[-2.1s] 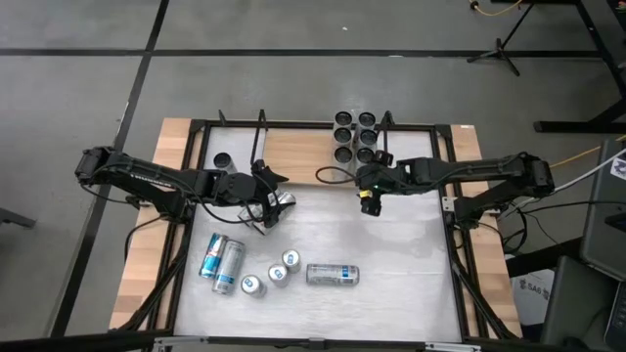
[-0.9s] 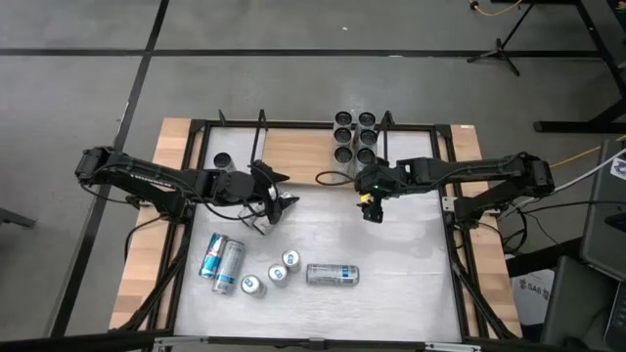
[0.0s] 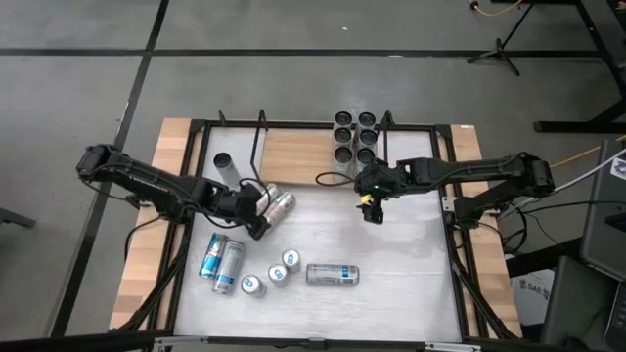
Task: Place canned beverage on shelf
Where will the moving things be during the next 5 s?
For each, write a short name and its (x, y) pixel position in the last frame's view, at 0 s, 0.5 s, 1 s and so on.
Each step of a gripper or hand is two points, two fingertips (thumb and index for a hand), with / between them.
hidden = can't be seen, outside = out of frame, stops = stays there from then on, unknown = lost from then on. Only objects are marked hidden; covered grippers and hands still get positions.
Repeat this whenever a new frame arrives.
robot's left gripper: (258, 213)/(271, 226) (246, 222)/(263, 231) (244, 225)/(261, 234) (249, 227)/(266, 236) (252, 225)/(268, 234) (255, 219)/(272, 227) (257, 221)/(274, 230) (260, 220)/(274, 228) (262, 226)/(274, 232) (261, 233)/(273, 237) (266, 235)/(278, 234)
robot's right gripper: (357, 207)/(360, 185) (357, 207)/(360, 185) (356, 207)/(359, 185) (354, 206)/(357, 184) (354, 206)/(357, 184) (354, 206)/(357, 184) (354, 206)/(357, 184) (354, 206)/(357, 184) (352, 209)/(355, 187) (336, 208)/(337, 184) (327, 208)/(326, 184)

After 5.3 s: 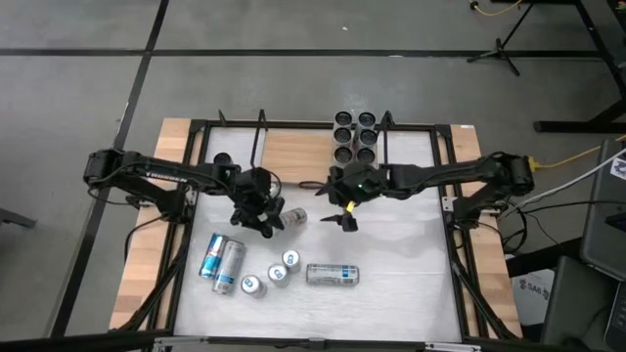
silver beverage can: (287, 220) (291, 216) (294, 213) (296, 216) (296, 217) (297, 217) (298, 216) (298, 215) (299, 211) (299, 202) (297, 194)
robot's left gripper: (269, 231)/(281, 229) (278, 223)/(290, 220) (280, 221)/(290, 223) (280, 221)/(289, 226) (280, 221)/(289, 228) (282, 221)/(290, 227) (282, 221)/(290, 227) (282, 221)/(290, 227) (284, 209)/(293, 216) (286, 194)/(295, 202) (288, 184)/(296, 194)
robot's right gripper: (320, 219)/(316, 196) (308, 222)/(303, 199) (303, 224)/(299, 201) (301, 225)/(300, 202) (306, 223)/(305, 200) (304, 225)/(302, 202) (303, 225)/(301, 203) (303, 222)/(302, 206) (303, 217)/(305, 201) (301, 214)/(305, 199) (299, 204)/(306, 190)

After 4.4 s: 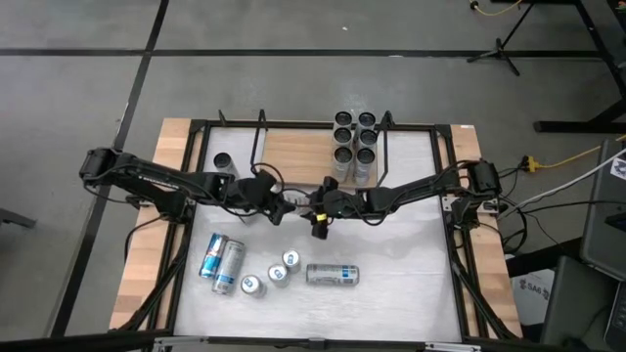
silver beverage can: (299, 203) (297, 195) (296, 190) (297, 187) (297, 185) (299, 170) (301, 164) (298, 169) stops
robot's left gripper: (285, 197)/(294, 205) (287, 186)/(296, 195) (287, 181)/(294, 193) (286, 179)/(295, 195) (282, 170)/(295, 187) (286, 164)/(299, 179) (289, 155)/(302, 170) (290, 153)/(302, 169) (291, 155)/(303, 172) (289, 152)/(302, 166) (290, 152)/(301, 165)
robot's right gripper: (301, 215)/(306, 200) (299, 205)/(306, 191) (297, 202)/(305, 188) (296, 203)/(303, 189) (299, 192)/(309, 179) (298, 178)/(310, 166) (296, 172)/(309, 162) (297, 170)/(310, 160) (292, 180)/(302, 168) stops

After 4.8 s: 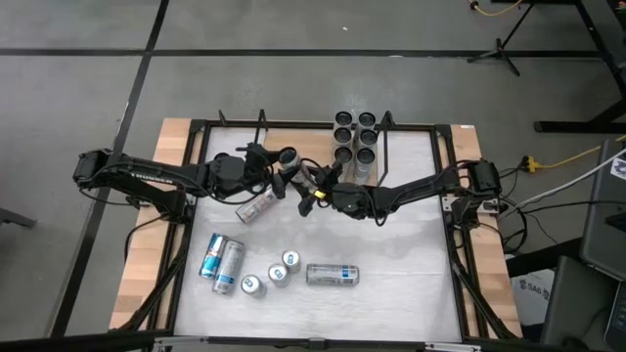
silver beverage can: (296, 170) (296, 171) (295, 172) (295, 172) (296, 170) (298, 163) (304, 135) (316, 120) (320, 122) stops
human hand: outside outside outside outside outside outside outside (272, 350)/(273, 329) (281, 346)/(284, 310) stops
robot's left gripper: (290, 152)/(301, 166) (291, 153)/(300, 164) (291, 153)/(299, 164) (291, 153)/(299, 164) (291, 153)/(299, 164) (295, 149)/(302, 161) (302, 117)/(306, 133) (319, 105)/(320, 118) (325, 108)/(325, 121) (325, 113)/(324, 126) (327, 119)/(326, 132)
robot's right gripper: (292, 179)/(303, 168) (290, 182)/(301, 170) (290, 183)/(302, 169) (291, 185)/(303, 169) (294, 184)/(306, 167) (322, 185)/(331, 165) (364, 177)/(371, 156) (367, 193)/(369, 170) (367, 200)/(367, 178) stops

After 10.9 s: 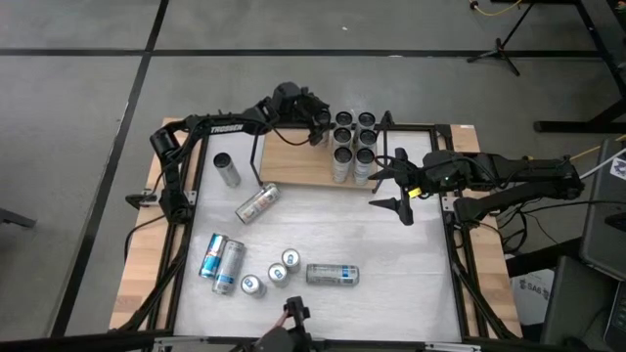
human hand: (292, 349)/(288, 311) (295, 348)/(291, 309) (298, 350)/(289, 325) outside outside outside outside outside outside outside outside
robot's left gripper: (330, 108)/(335, 125) (333, 101)/(339, 118) (330, 103)/(336, 120) (309, 154)/(311, 172) (303, 202)/(304, 223) (298, 232)/(296, 256) (297, 244)/(295, 266) (294, 246)/(294, 268) (295, 246)/(294, 268) (294, 248)/(294, 265) (299, 236)/(302, 249)
robot's right gripper: (369, 202)/(368, 180) (369, 202)/(369, 180) (369, 202)/(369, 180) (366, 204)/(366, 181) (358, 209)/(358, 188) stops

